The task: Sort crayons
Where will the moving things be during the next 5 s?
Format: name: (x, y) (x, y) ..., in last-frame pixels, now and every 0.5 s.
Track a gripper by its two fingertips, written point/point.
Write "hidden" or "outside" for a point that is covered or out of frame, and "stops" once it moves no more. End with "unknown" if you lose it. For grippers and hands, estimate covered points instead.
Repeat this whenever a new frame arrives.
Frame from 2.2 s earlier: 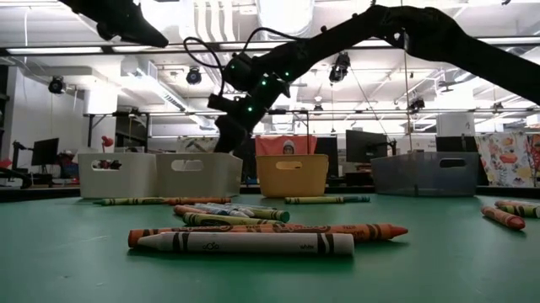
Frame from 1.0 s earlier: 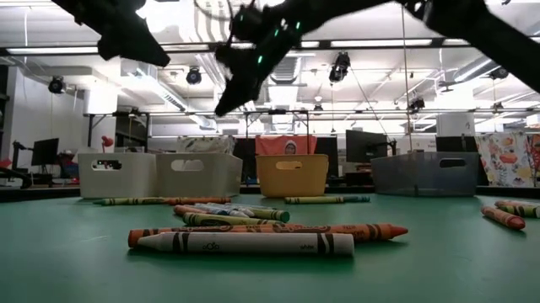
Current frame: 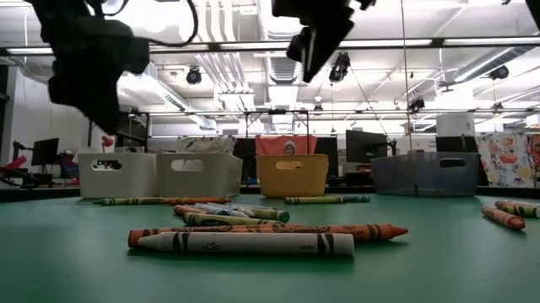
yellow-green crayon: hidden hidden hidden hidden hidden hidden hidden (62, 140) (157, 116) (202, 120) (202, 141)
robot's left gripper: (110, 135)/(113, 131) outside outside outside outside outside outside (111, 125)/(111, 125) (177, 105)/(177, 105) (213, 117)/(213, 117) (216, 152)/(216, 152)
robot's right gripper: (316, 75)/(312, 80) (317, 80)/(313, 85) (311, 77)/(306, 82) (305, 75)/(301, 80) (300, 72)/(296, 78) (296, 71)/(292, 76) (301, 73)/(297, 78) (338, 90)/(332, 95) (328, 103)/(324, 108) (325, 99)/(321, 104) (320, 97)/(317, 102)

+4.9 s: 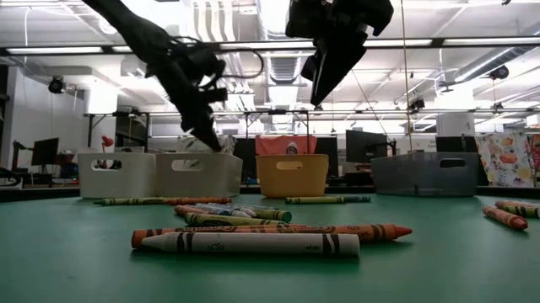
dark blue crayon: (347, 199) (347, 199) (347, 199) (347, 199) (347, 199) (347, 199) (347, 199) (347, 199) (347, 199) (350, 198) (320, 149)
robot's left gripper: (217, 149)/(217, 149) (215, 167)/(215, 167) (210, 164)/(210, 165) (219, 125)/(220, 124) (217, 90)/(217, 86) (214, 80)/(214, 75) (217, 81)/(217, 77) (218, 78)/(218, 73) stops
robot's right gripper: (320, 97)/(317, 102) (319, 97)/(316, 102) (317, 96)/(314, 101) (322, 95)/(323, 102) (324, 106)/(325, 110) (369, 151)/(365, 151) (361, 179)/(358, 178) (359, 200)/(356, 198) (362, 207)/(359, 205) (361, 206)/(360, 206) (340, 149)/(340, 149)

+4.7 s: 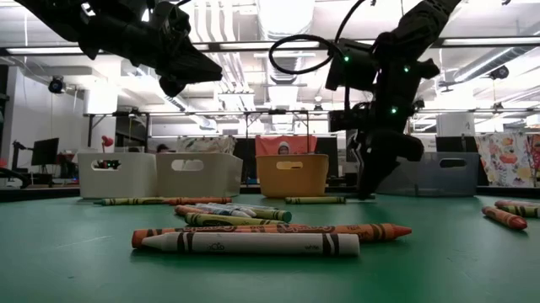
dark blue crayon: (351, 198) (300, 117) hidden hidden hidden hidden hidden hidden hidden hidden hidden
robot's left gripper: (219, 76)/(219, 72) (220, 77)/(220, 73) (215, 65)/(215, 61) (211, 56)/(211, 52) (214, 71)/(215, 68) (202, 90)/(203, 85) (157, 116)/(158, 109) (179, 103)/(180, 96) (208, 62)/(207, 55) (215, 49)/(215, 46) (221, 26)/(220, 24)
robot's right gripper: (360, 196)/(360, 196) (312, 121)/(312, 121) (301, 155)/(301, 155) (306, 177)/(306, 177) (298, 171)/(299, 170) (301, 142)/(303, 142) (279, 66)/(277, 71) (344, 92)/(343, 98) (460, 152)/(462, 152) outside outside

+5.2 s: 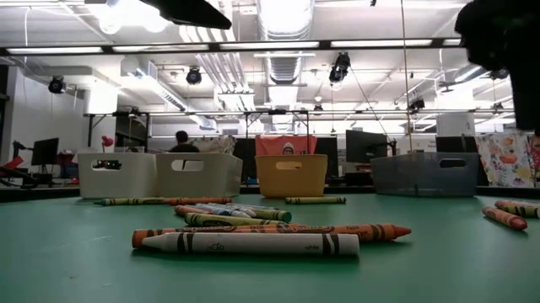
red crayon: (522, 205) (522, 205) (522, 205) (494, 204) (465, 203) (365, 128) (295, 36) (275, 18) (262, 28) (254, 35) hidden
robot's left gripper: (228, 27)/(227, 26) (237, 49)/(237, 49) (237, 52)/(237, 53) (237, 53)/(237, 53) (237, 53)/(237, 53) (239, 62)/(238, 60) (248, 19)/(246, 12) (277, 34)/(274, 20) (274, 33)/(274, 32) (223, 75)/(223, 75) (142, 150)/(142, 150)
robot's right gripper: (531, 134)/outside (511, 181)/(527, 182) (509, 198)/(525, 198) (504, 214)/(519, 213) (454, 203)/(457, 203) (355, 133)/(355, 133) outside (271, 12)/(271, 12) (268, 24)/(268, 26) (279, 62)/(283, 69) (277, 69)/(282, 77)

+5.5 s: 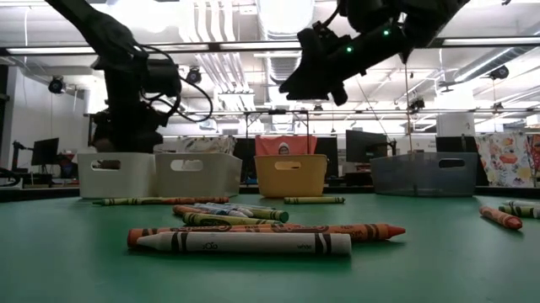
robot's left gripper: (130, 167)/(130, 167) (130, 166)/(130, 166) (119, 170)/(119, 170) (141, 159)/(142, 159) (132, 154)/(133, 153) (125, 166)/(129, 166) (145, 135)/(149, 135) (189, 84)/(191, 81) (194, 76)/(195, 71) (196, 84)/(196, 79) (199, 77)/(200, 72)
robot's right gripper: (281, 92)/(286, 97) (288, 94)/(294, 97) (288, 85)/(293, 85) (307, 55)/(314, 59) (311, 55)/(315, 59) (315, 58)/(318, 59) (295, 73)/(297, 75) (304, 80)/(305, 87) (434, 104)/(431, 109) (512, 156)/(515, 156) (373, 152)/(373, 154)

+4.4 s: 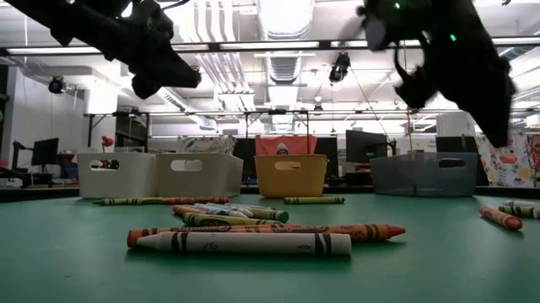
gray-blue crayon: (532, 204) (532, 204) (532, 204) (532, 204) (532, 204) (532, 204) (532, 204) (532, 204) (532, 204) (532, 204) (515, 184)
robot's left gripper: (195, 84)/(196, 80) (199, 78)/(199, 73) stops
robot's right gripper: (507, 146)/(510, 147) (397, 160)/(396, 161) (441, 135)/(444, 140) outside outside (535, 195)/outside (532, 202)/(538, 201) (532, 190)/(538, 189) outside outside (510, 167)/(510, 167)

